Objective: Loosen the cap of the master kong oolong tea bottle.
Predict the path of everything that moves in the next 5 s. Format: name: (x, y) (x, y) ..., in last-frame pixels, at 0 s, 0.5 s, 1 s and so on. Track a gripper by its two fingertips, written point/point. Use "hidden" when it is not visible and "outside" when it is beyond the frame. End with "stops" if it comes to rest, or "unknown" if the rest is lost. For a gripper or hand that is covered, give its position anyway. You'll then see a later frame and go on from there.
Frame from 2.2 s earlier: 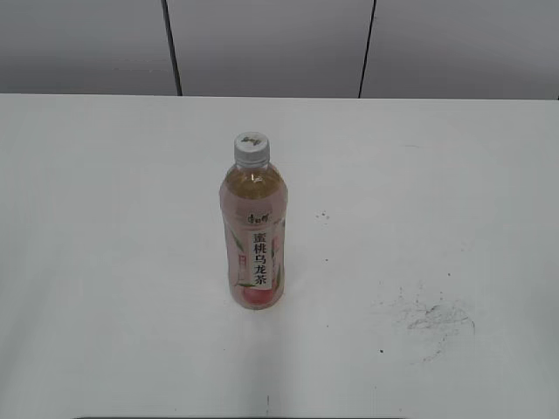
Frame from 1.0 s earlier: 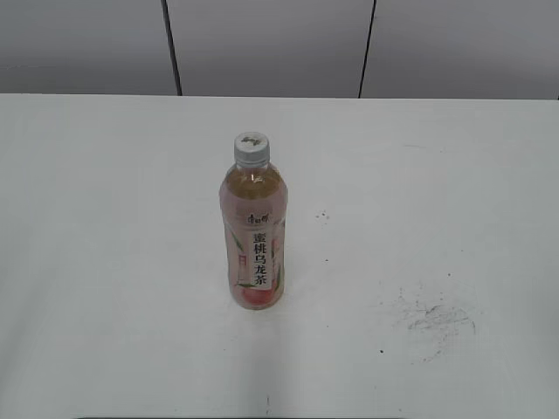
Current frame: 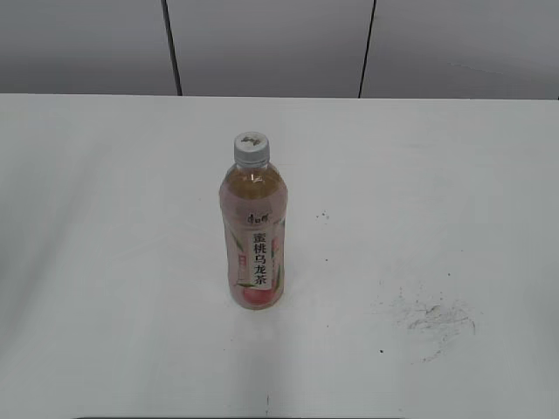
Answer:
robot's left gripper: outside outside/(42, 22) (98, 103)/(142, 108) (103, 192)/(144, 206) (180, 184)/(211, 215) (242, 159)/(270, 194) (282, 184)/(306, 212) stops
robot's right gripper: outside outside outside outside outside outside outside outside outside (533, 103)/outside (267, 64)/(301, 37)

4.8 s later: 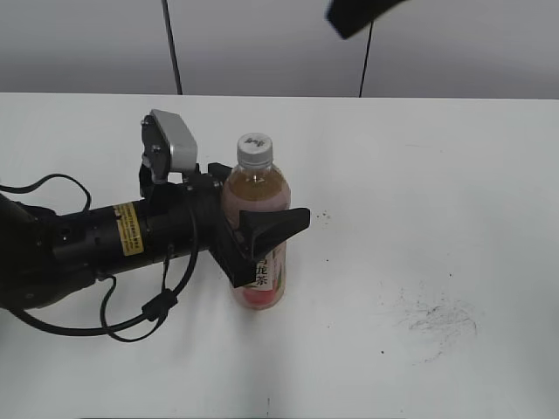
robot's right gripper: (342, 32)/(373, 6) (243, 115)/(282, 95) (228, 134)/(271, 120) (221, 144)/(265, 131) (229, 162)/(269, 149) (242, 161)/(265, 148) (257, 167)/(252, 142) (265, 163)/(238, 146) (230, 183)/(233, 132) (236, 162)/(279, 139) (244, 162)/(264, 146)

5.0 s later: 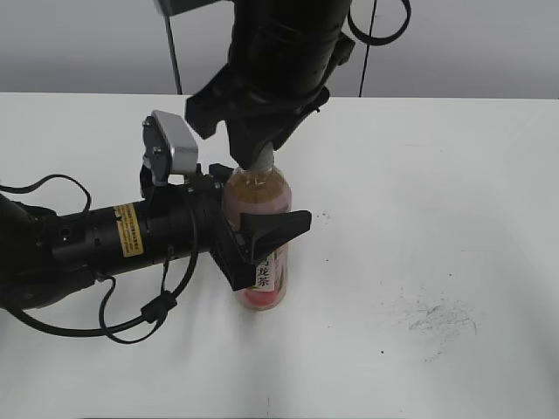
robot's right gripper: (244, 161)/(264, 147) (261, 166)/(242, 144) (259, 177)/(225, 144) (234, 171)/(273, 135) (244, 160)/(266, 145) (256, 169)/(240, 146) (260, 175)/(223, 151) (227, 176)/(265, 140) (228, 165)/(269, 147) (237, 171)/(272, 154) (241, 167)/(265, 152)

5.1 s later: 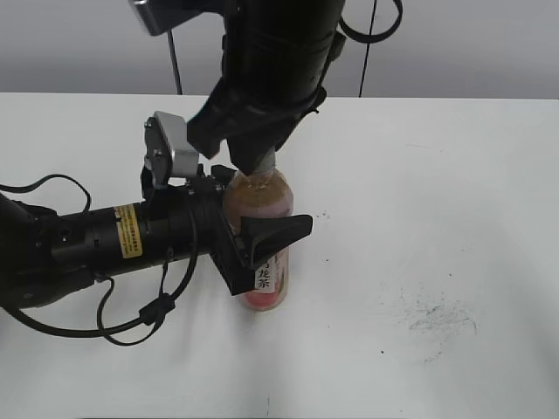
robot's right gripper: (244, 169)/(263, 150) (265, 166)/(233, 158) (274, 181)/(245, 126) (222, 178)/(271, 145) (243, 166)/(263, 149) (262, 169)/(233, 155) (263, 186)/(211, 140) (231, 164)/(274, 122) (233, 190)/(278, 161) (243, 174)/(281, 149) (248, 172)/(276, 152)

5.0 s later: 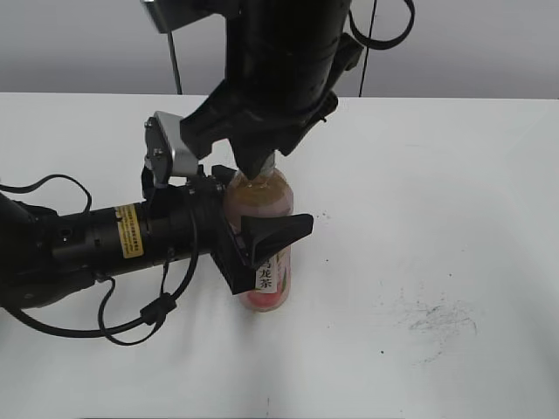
white bottle cap: (258, 154) hidden hidden (260, 155) (260, 152) (258, 148) hidden hidden (404, 274) stops
robot's left gripper: (289, 189)/(307, 217) (290, 191)/(308, 218) (291, 192)/(309, 221) (294, 193)/(311, 222) (295, 192)/(312, 222) (291, 193)/(309, 221) (291, 193)/(309, 221) (290, 191)/(308, 218) (289, 190)/(308, 217) (289, 189)/(309, 217) (285, 171)/(309, 202)
robot's right gripper: (248, 172)/(276, 152) (267, 170)/(259, 144) (265, 151)/(232, 154) (262, 147)/(231, 154) (267, 142)/(236, 149) (263, 130)/(232, 139) (379, 108)/(357, 91) (411, 242)/(417, 228) (392, 292)/(416, 271) (382, 242)/(412, 224) (381, 238)/(412, 220)

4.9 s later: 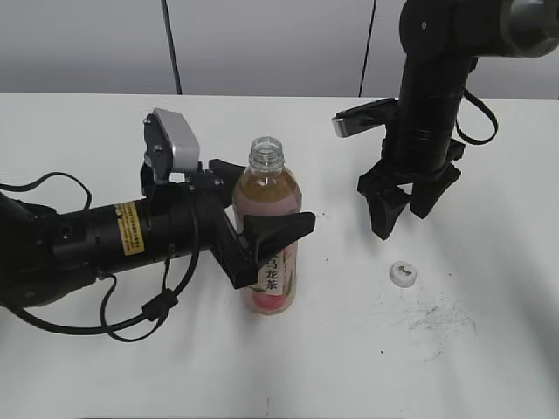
robot's left gripper: (286, 182)/(309, 213) (280, 130)/(306, 161) (267, 67)/(299, 100) outside/(203, 19) outside outside stops
robot's right gripper: (381, 238)/(412, 220) (381, 234)/(412, 216) (382, 224)/(413, 207) (417, 142)/(455, 121) (540, 153)/outside outside outside outside outside outside outside

